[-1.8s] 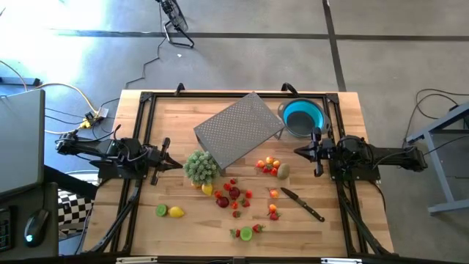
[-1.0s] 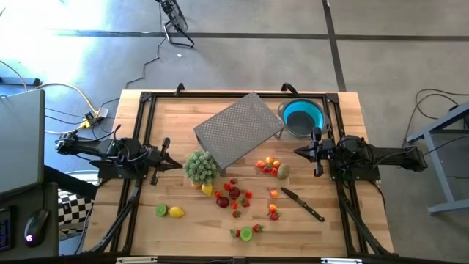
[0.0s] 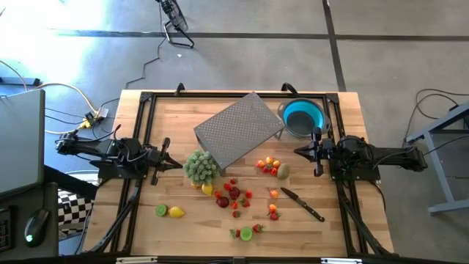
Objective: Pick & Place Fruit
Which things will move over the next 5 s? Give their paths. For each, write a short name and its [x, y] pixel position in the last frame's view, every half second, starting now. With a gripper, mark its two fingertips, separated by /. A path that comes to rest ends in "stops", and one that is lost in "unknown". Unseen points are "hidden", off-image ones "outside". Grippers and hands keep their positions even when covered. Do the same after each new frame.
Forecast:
robot's right gripper: [294, 151]/[294, 151] [298, 142]/[298, 142] [295, 140]/[295, 140] [286, 137]/[286, 137] [283, 135]/[283, 135] [284, 138]/[284, 138] [294, 140]/[294, 140] [291, 138]/[291, 138] [289, 140]/[291, 137] [285, 140]/[293, 129] [289, 138]/[298, 127]

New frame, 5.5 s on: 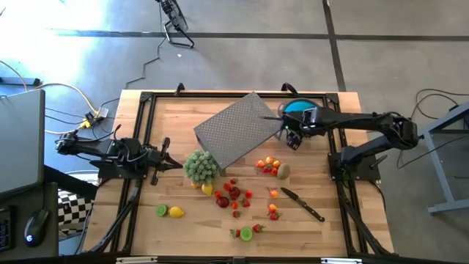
blue and grey colander: [303, 117] [303, 117] [303, 117] [303, 117] [304, 116] [306, 112] [309, 106] [300, 89] [269, 84] [254, 102] [239, 114]
robot's right gripper: [295, 134]/[303, 123] [296, 137]/[302, 126] [296, 136]/[301, 127] [296, 133]/[298, 130] [297, 133]/[297, 132] [298, 130]/[298, 129] [300, 124]/[301, 124] [291, 109]/[291, 109] [265, 108]/[265, 108] [256, 125]/[256, 125] [247, 136]/[246, 136]

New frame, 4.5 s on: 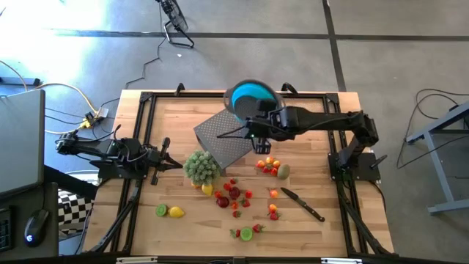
blue and grey colander: [254, 102] [239, 114] [234, 114] stops
robot's right gripper: [256, 125]/[256, 125] [247, 136]/[246, 136] [243, 137]/[243, 136] [245, 139]/[245, 138] [247, 138]/[247, 138] [245, 138]/[244, 136] [245, 143]/[242, 135] [251, 140]/[249, 131] [264, 145]/[265, 138] [274, 153]/[275, 149] [275, 153]/[275, 153]

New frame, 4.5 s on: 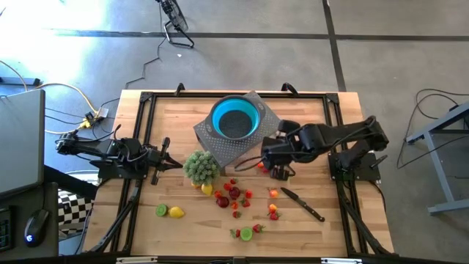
robot's right gripper: [274, 153]/[275, 149] [275, 153]/[275, 153] [264, 160]/[264, 160] [266, 158]/[266, 158] [283, 163]/[283, 163] [301, 178]/[301, 178] [312, 188]/[312, 188] [319, 194]/[320, 193] [321, 204]/[329, 197] [320, 209]/[328, 202] [316, 209]/[323, 202]

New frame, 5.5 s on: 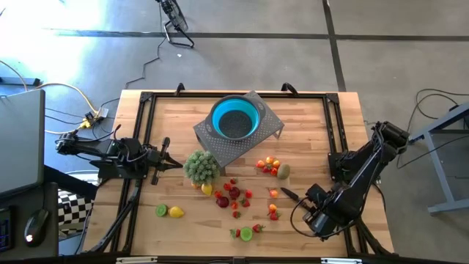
black kitchen knife: [303, 205] [303, 205] [303, 205] [303, 205] [302, 205] [302, 204] [296, 194] [289, 178] [281, 156] [277, 127] [275, 110]
robot's right gripper: [316, 210]/[323, 203] [316, 215]/[324, 208] [318, 217]/[324, 210] [316, 220]/[322, 212] [317, 218]/[319, 216] [316, 217]/[317, 215] [307, 211]/[308, 210] [294, 197]/[295, 196] [286, 174]/[288, 173] [280, 142]/[281, 141] [280, 124]/[282, 123]

